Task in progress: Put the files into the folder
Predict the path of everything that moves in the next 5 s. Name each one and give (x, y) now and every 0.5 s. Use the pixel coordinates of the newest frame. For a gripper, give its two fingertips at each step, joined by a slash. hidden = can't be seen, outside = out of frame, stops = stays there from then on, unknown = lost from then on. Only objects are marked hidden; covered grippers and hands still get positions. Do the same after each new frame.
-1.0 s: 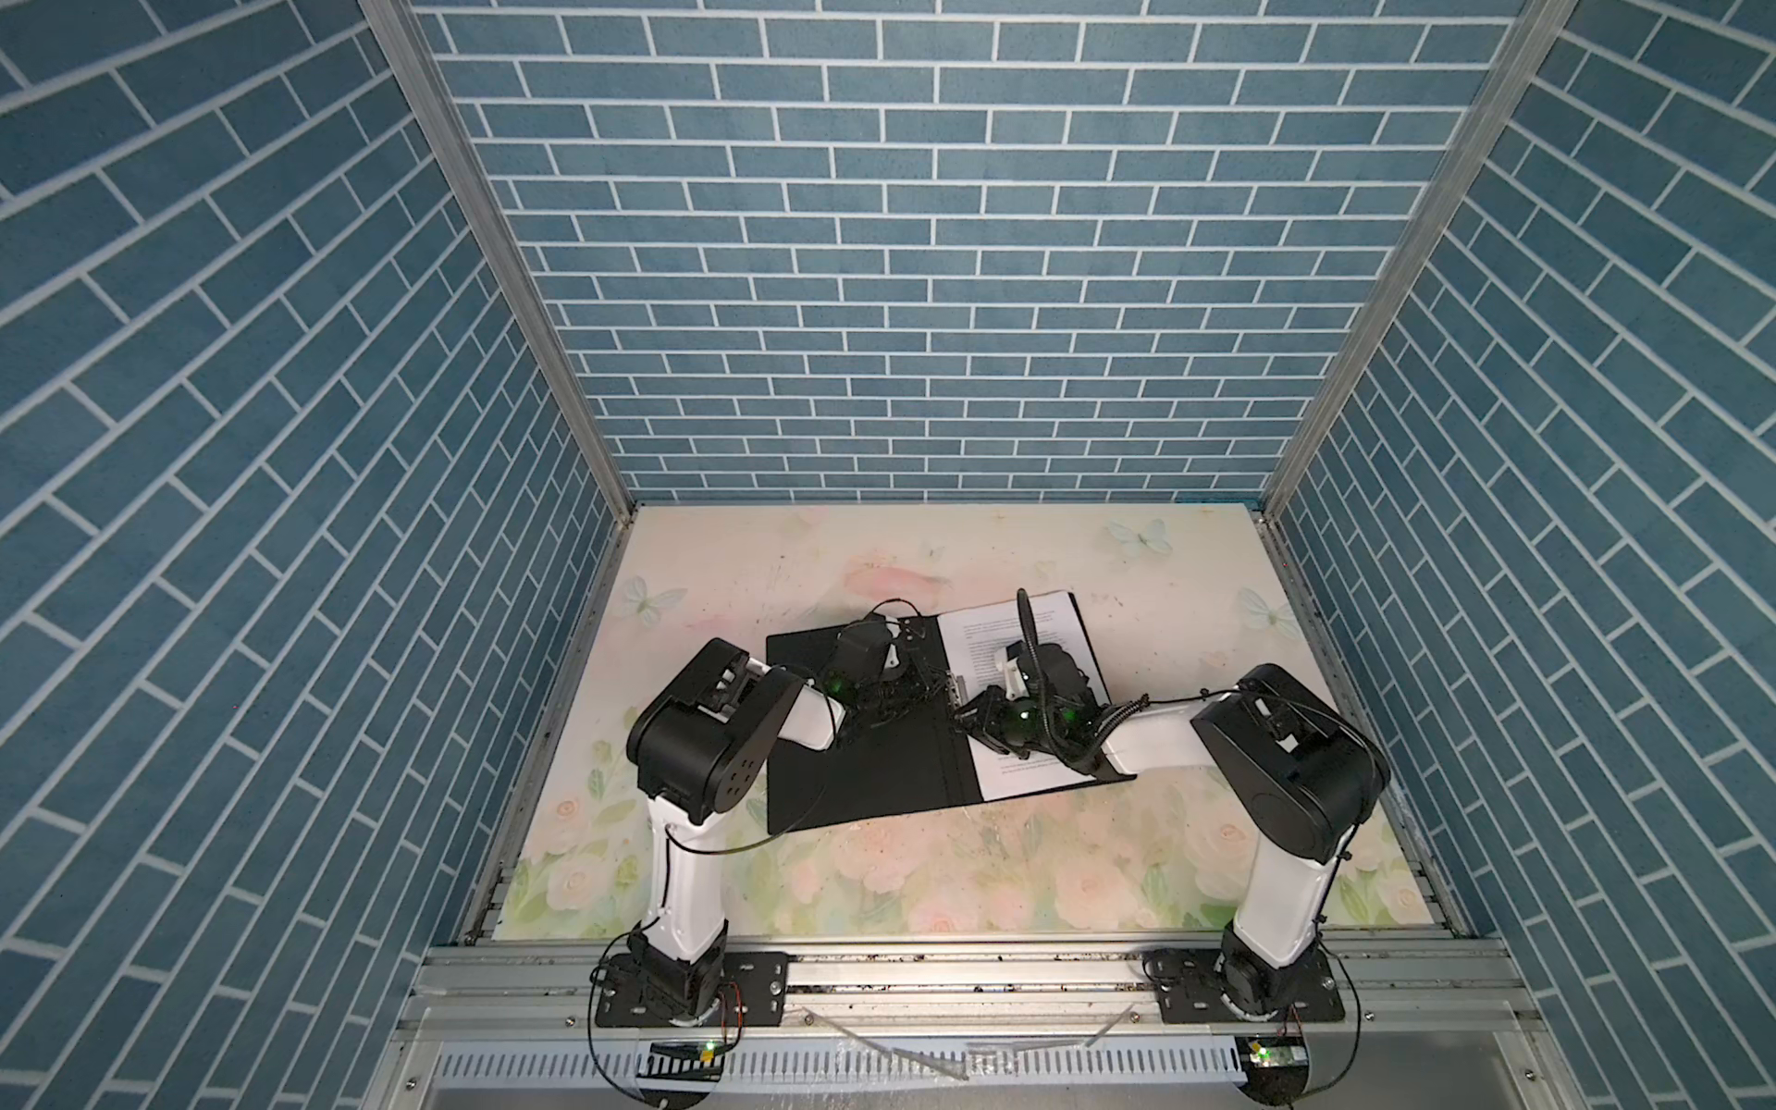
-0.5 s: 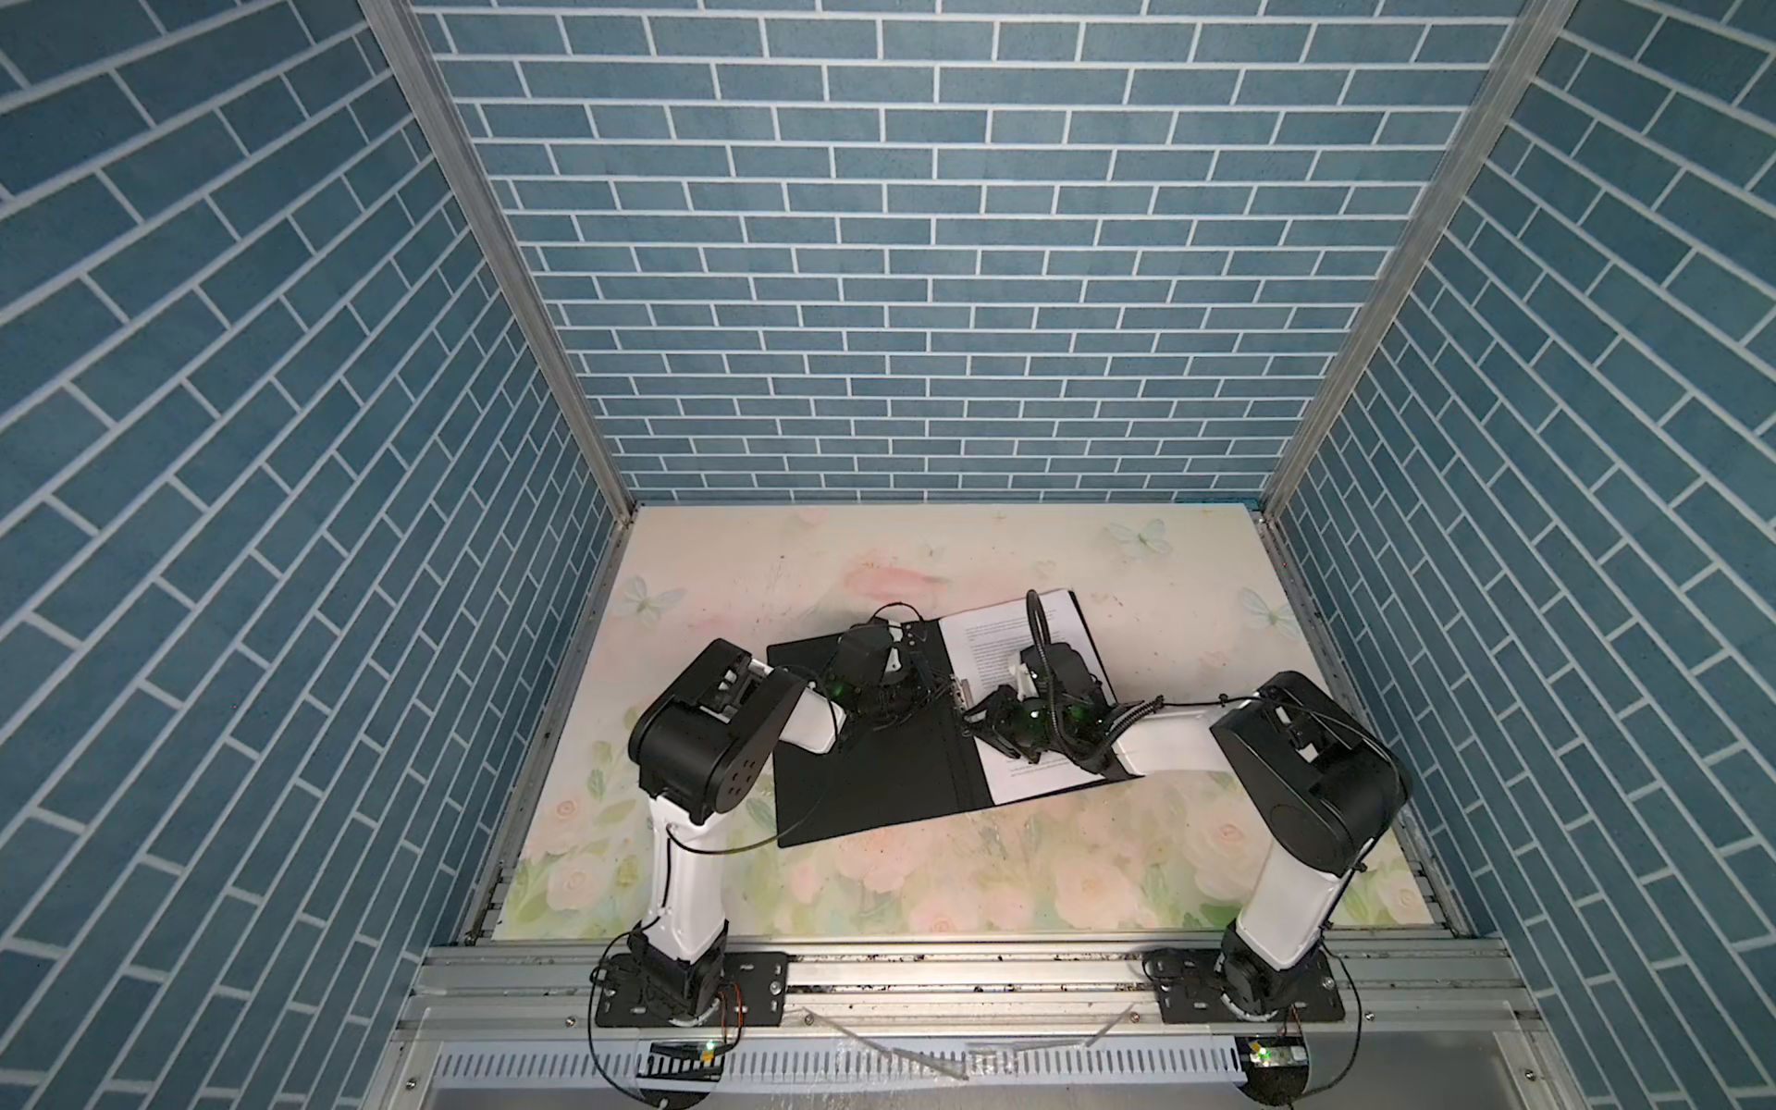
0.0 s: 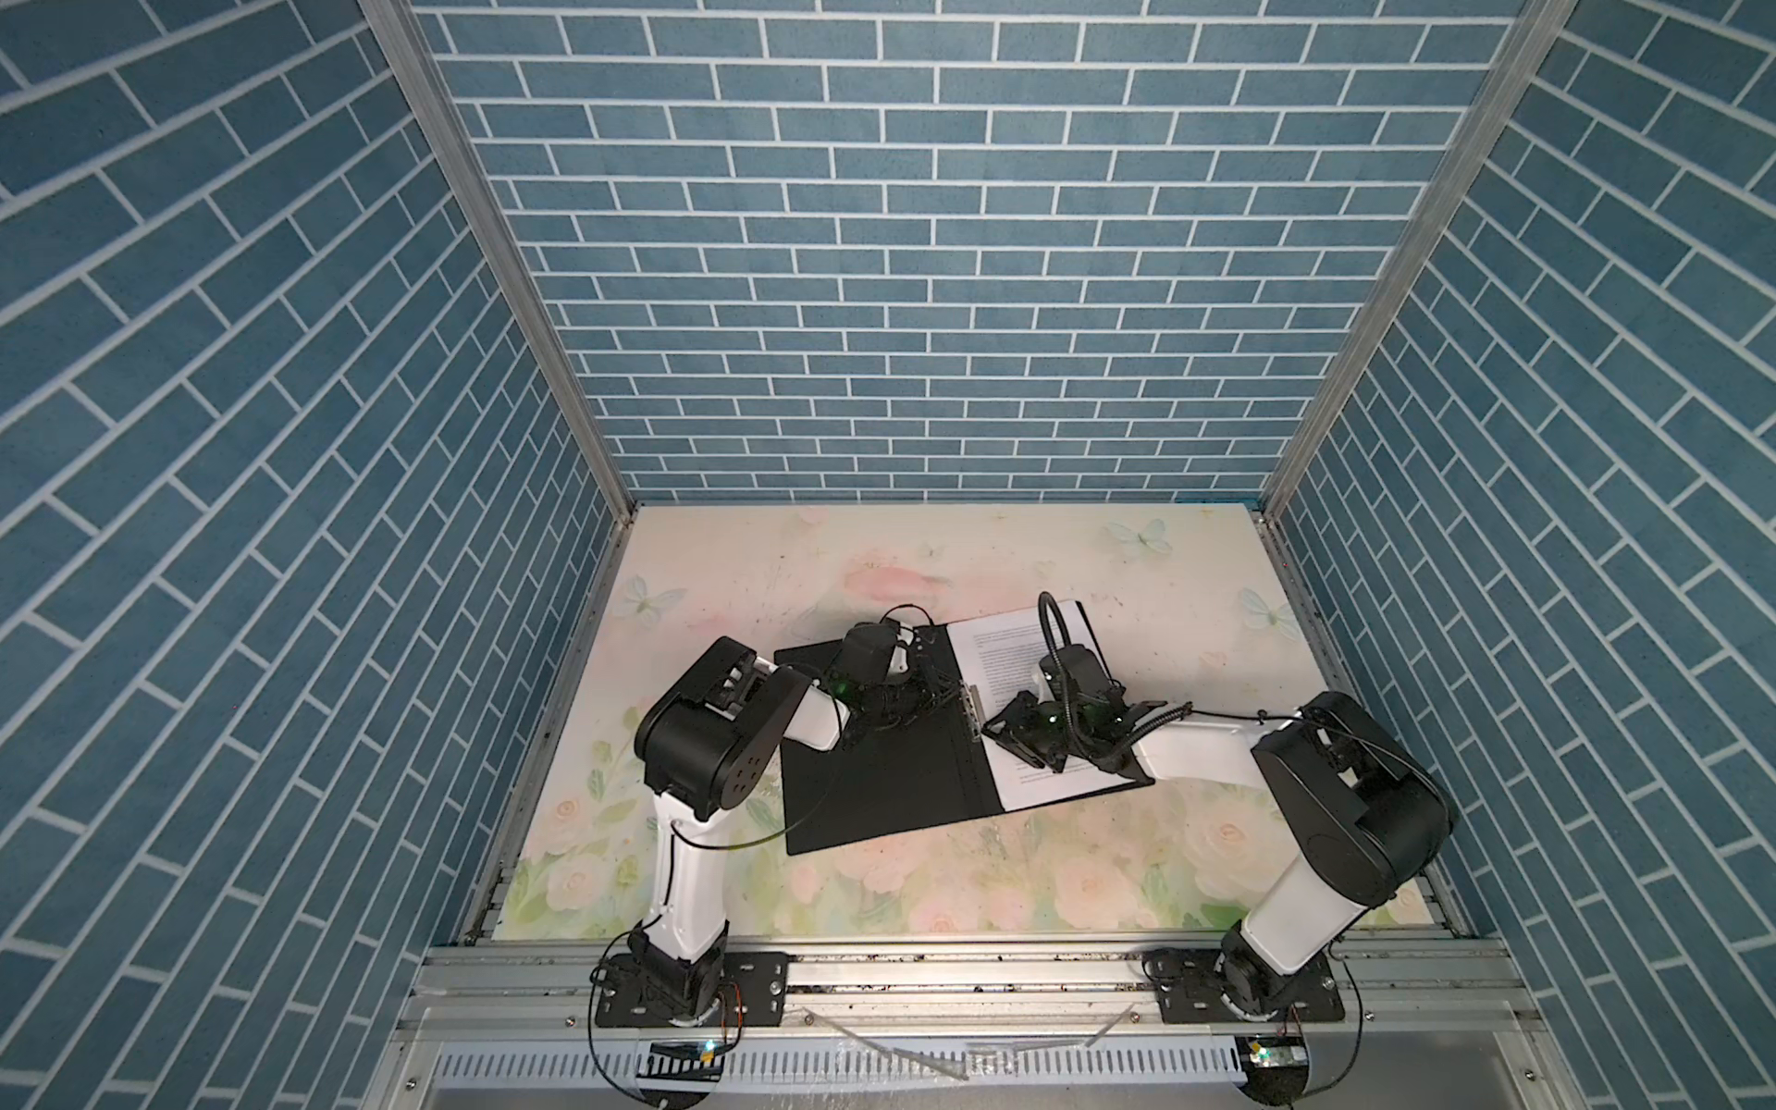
orange folder with black interior and papers: (960, 721) (960, 721) (960, 721) (960, 721) (960, 721) (965, 721) (974, 720) (977, 704) (990, 686) (1007, 677) (1011, 691)
robot's left gripper: (955, 688)/(958, 685) (946, 689)/(966, 676) (864, 701)/(916, 680) (768, 769)/(831, 745) (773, 768)/(833, 743) (797, 750)/(850, 724) (809, 759)/(855, 725) (823, 702)/(857, 668) (905, 662)/(941, 639) (921, 644)/(974, 628) (970, 668)/(1028, 657)
robot's right gripper: (986, 729)/(999, 739) (1009, 705)/(1033, 719) (1097, 702)/(1140, 720) (1099, 698)/(1137, 716) (1094, 700)/(1127, 716) (1099, 703)/(1127, 719) (1106, 707)/(1133, 722) (1114, 709)/(1140, 724) (1103, 716)/(1127, 733) (1084, 728)/(1107, 745) (1081, 725)/(1105, 744)

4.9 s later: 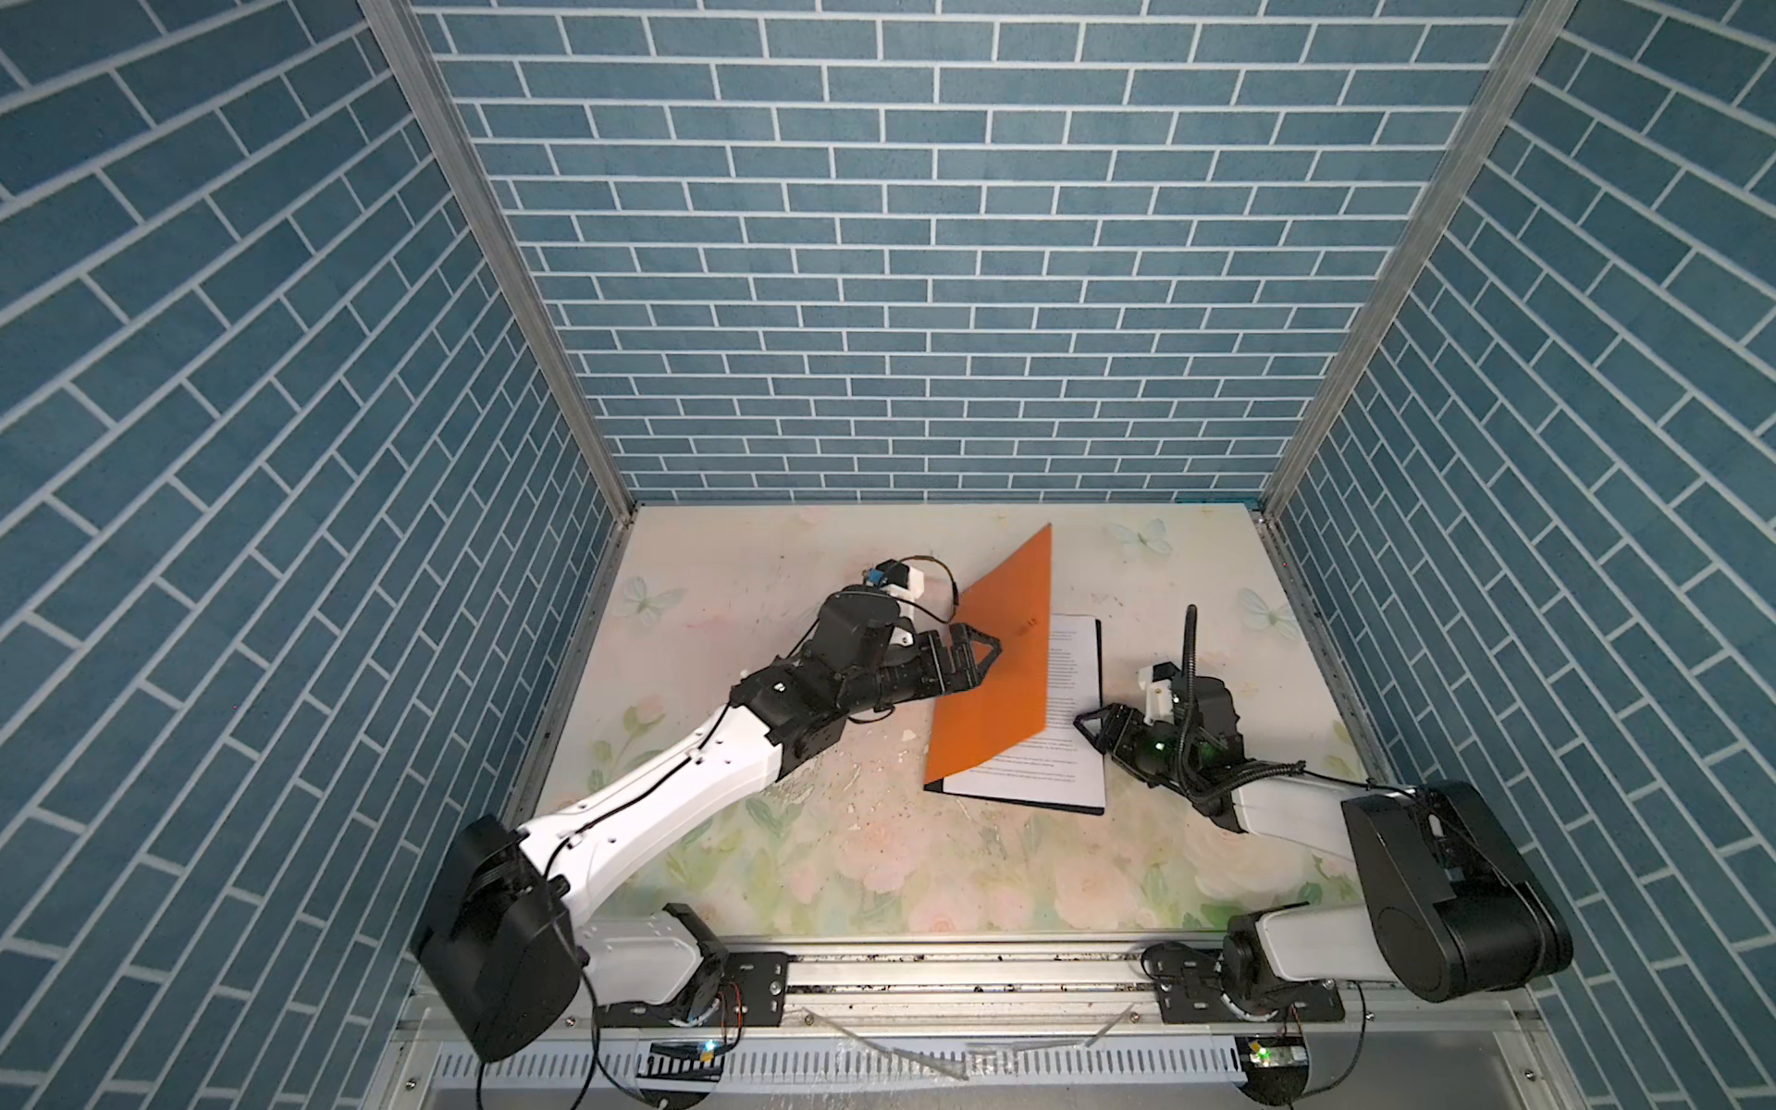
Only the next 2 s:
robot's left gripper: (943, 661)/(999, 647) (946, 659)/(1008, 654) (778, 663)/(847, 657) (704, 660)/(776, 661) (685, 667)/(753, 664)
robot's right gripper: (1076, 723)/(1098, 740) (1147, 710)/(1193, 737) (1184, 672)/(1248, 683) (1195, 671)/(1254, 681) (1185, 660)/(1253, 670)

